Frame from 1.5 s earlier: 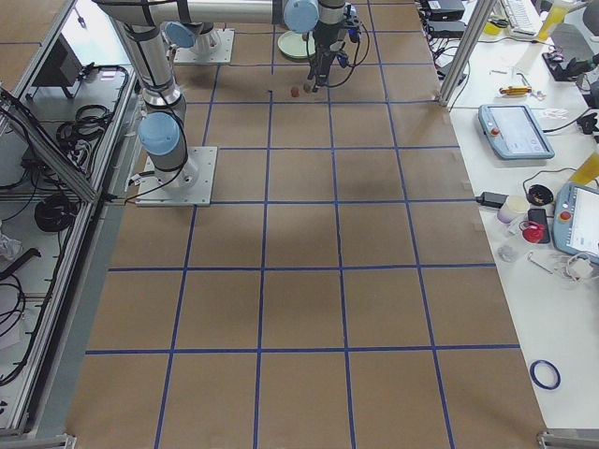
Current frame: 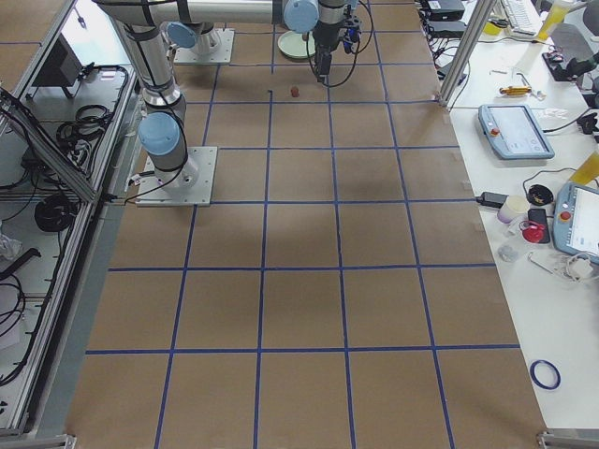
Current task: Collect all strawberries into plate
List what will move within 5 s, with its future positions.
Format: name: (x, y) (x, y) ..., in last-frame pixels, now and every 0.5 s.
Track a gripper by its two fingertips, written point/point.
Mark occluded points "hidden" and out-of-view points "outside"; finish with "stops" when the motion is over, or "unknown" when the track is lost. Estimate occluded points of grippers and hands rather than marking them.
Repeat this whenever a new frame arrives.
robot's left gripper: (316, 67)/(317, 71) (316, 35)/(316, 40) (309, 30)/(307, 34) (309, 27)/(306, 36) (307, 45)/(308, 57) (295, 69)/(298, 80) (290, 82)/(294, 92) (290, 88)/(293, 96) (296, 88)/(297, 92) (308, 63)/(309, 67) (306, 32)/(305, 37)

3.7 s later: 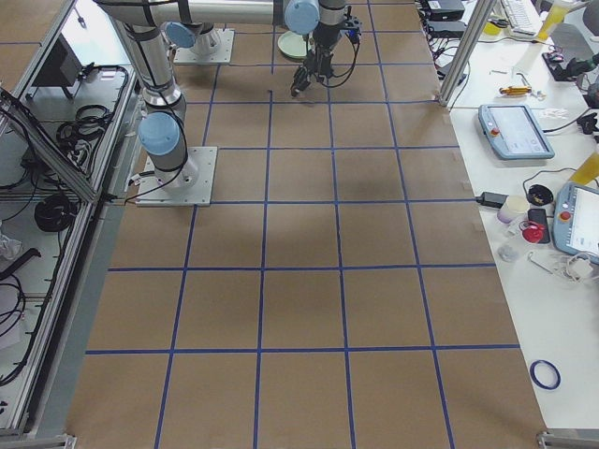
red strawberry: (295, 92) hidden hidden hidden (289, 43) stops
robot's left gripper: (291, 90)/(293, 95) (303, 80)/(303, 85) (309, 46)/(308, 51) (303, 30)/(301, 34) (303, 27)/(300, 36) (311, 22)/(307, 35) (323, 14)/(321, 27) (329, 3)/(330, 16) outside/(325, 5) outside/(315, 3) outside/(312, 1)

